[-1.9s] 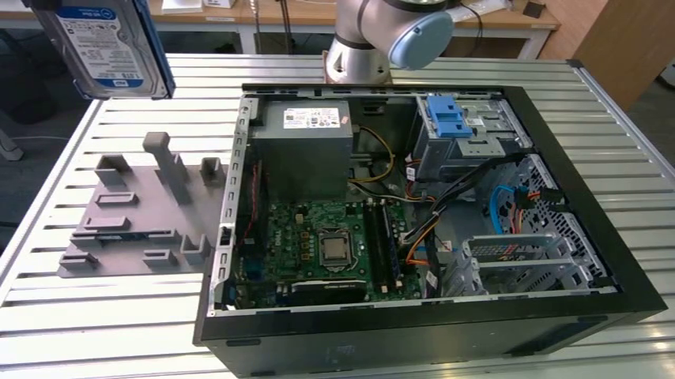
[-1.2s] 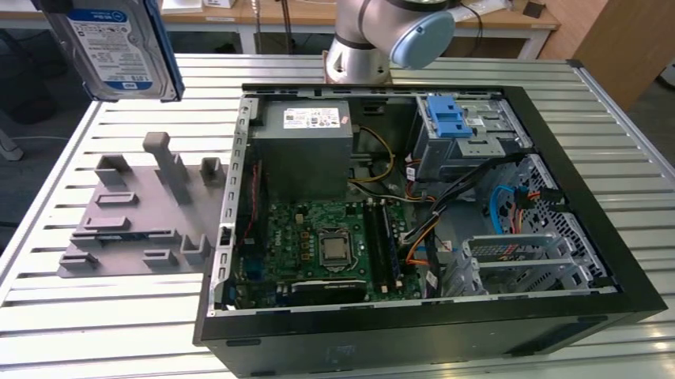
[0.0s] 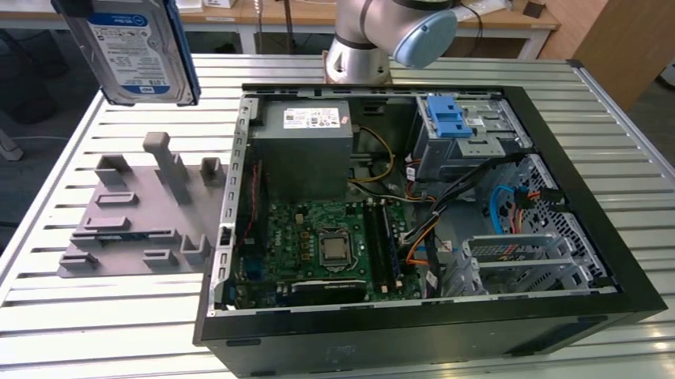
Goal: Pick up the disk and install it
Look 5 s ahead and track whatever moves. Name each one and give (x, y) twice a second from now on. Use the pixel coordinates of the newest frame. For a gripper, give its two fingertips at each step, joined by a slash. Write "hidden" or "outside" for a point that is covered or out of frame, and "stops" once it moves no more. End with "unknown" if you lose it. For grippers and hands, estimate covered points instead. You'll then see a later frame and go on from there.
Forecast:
hard disk in blue caddy: (132, 46) (139, 45) (147, 45) (155, 48) (162, 50) (168, 52) (176, 54) (183, 56) (188, 59) (192, 62) (195, 64)
gripper: (90, 4)/(80, 16) (98, 1)/(88, 14) (107, 3)/(97, 15) (115, 5)/(106, 18) (123, 6)/(115, 20) (130, 9)/(122, 22) (138, 11)/(130, 25) (145, 14)/(137, 27) (152, 16)/(145, 30) stops

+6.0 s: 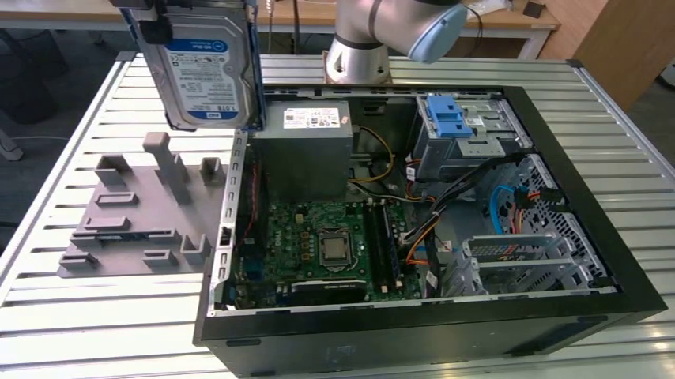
hard disk in blue caddy: (202, 69) (214, 72) (225, 75) (235, 76) (246, 77) (256, 77) (267, 78) (277, 82) (288, 87) (299, 91) (308, 94)
gripper: (165, 28)/(158, 43) (176, 32)/(170, 47) (189, 34)/(183, 50) (204, 36)/(199, 52) (217, 38)/(213, 54) (227, 39)/(223, 55) (235, 40)/(232, 57) (242, 44)/(239, 61) (252, 49)/(250, 66) (264, 53)/(262, 71) (274, 57)/(272, 75)

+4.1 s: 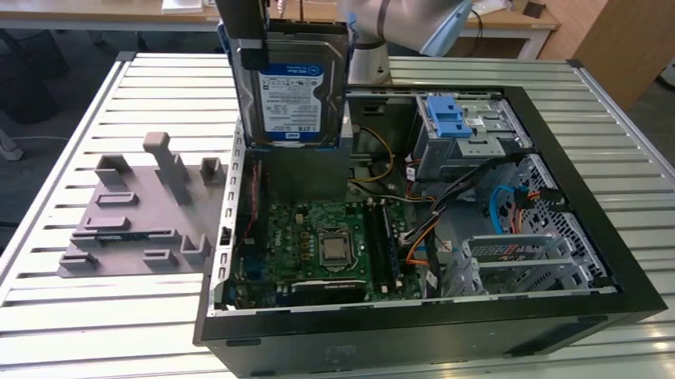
hard disk in blue caddy: (290, 87) (301, 91) (309, 94) (312, 96) (323, 98) (335, 99) (342, 101) (346, 102) (352, 103) (358, 104) (365, 104)
gripper: (254, 50)/(252, 67) (266, 54)/(265, 72) (275, 57)/(273, 75) (279, 58)/(277, 76) (289, 61)/(288, 79) (300, 64)/(300, 82) (307, 65)/(307, 84) (311, 66)/(312, 84) (316, 66)/(316, 85) (320, 67)/(321, 85) (326, 68)/(327, 86)

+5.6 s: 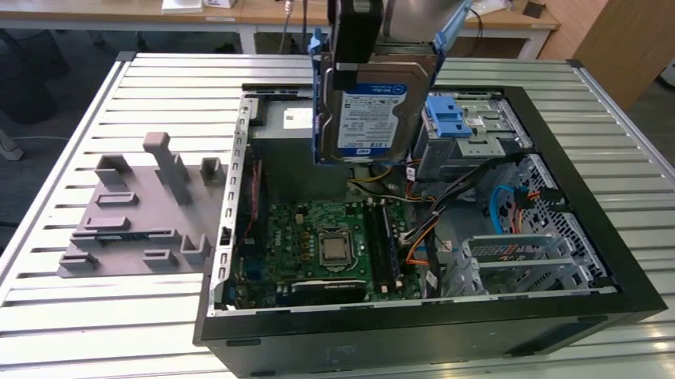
hard disk in blue caddy: (373, 105) (384, 106) (393, 108) (400, 109) (407, 110) (411, 117) (415, 125) (419, 133) (424, 137) (430, 142) (435, 147)
gripper: (336, 69)/(338, 87) (348, 71)/(350, 89) (358, 72)/(360, 90) (364, 73)/(367, 92) (372, 75)/(375, 94) (377, 80)/(381, 99) (380, 91)/(384, 111) (382, 98)/(386, 119) (387, 103)/(391, 124) (393, 107)/(398, 129) (397, 112)/(402, 134)

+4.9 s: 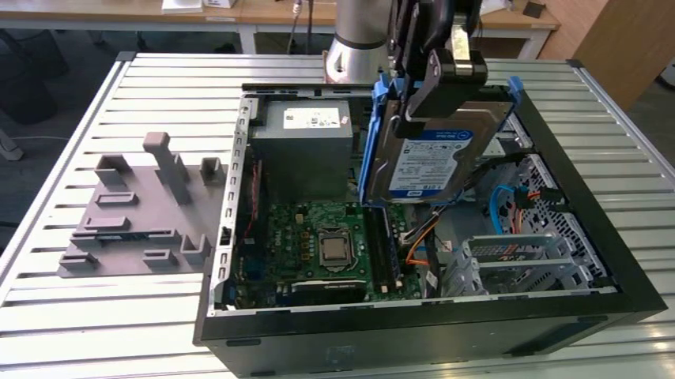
hard disk in blue caddy: (435, 146) (437, 153) (441, 163) (444, 173) (454, 177) (464, 181) (474, 185) (485, 186) (501, 187) (518, 187) (529, 187)
gripper: (397, 111)/(402, 133) (399, 118)/(404, 141) (401, 130)/(407, 154) (404, 140)/(409, 165) (413, 147)/(419, 173) (424, 150)/(431, 176) (435, 152)/(443, 178) (450, 154)/(458, 180) (467, 156)/(477, 182) (484, 156)/(495, 181) (497, 155)/(508, 181)

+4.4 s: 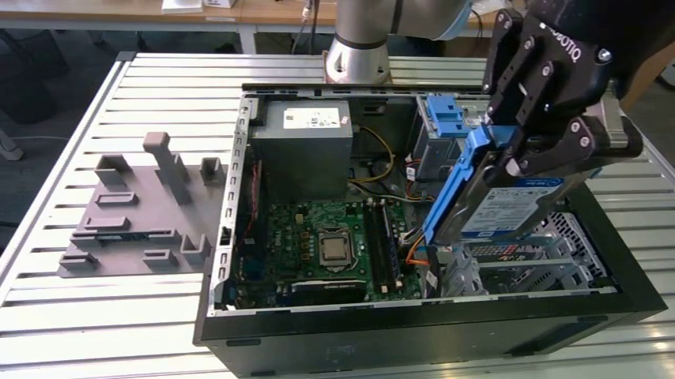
hard disk in blue caddy: (516, 187) (527, 187) (537, 186) (544, 186) (552, 186) (558, 187) (563, 188) (566, 189) (568, 192) (569, 195) (571, 197)
gripper: (481, 156)/(492, 182) (495, 155)/(506, 181) (503, 155)/(515, 181) (510, 155)/(522, 181) (518, 155)/(531, 180) (525, 156)/(538, 181) (530, 157)/(543, 182) (533, 158)/(546, 184) (535, 160)/(548, 186) (536, 162)/(549, 188) (539, 165)/(553, 191)

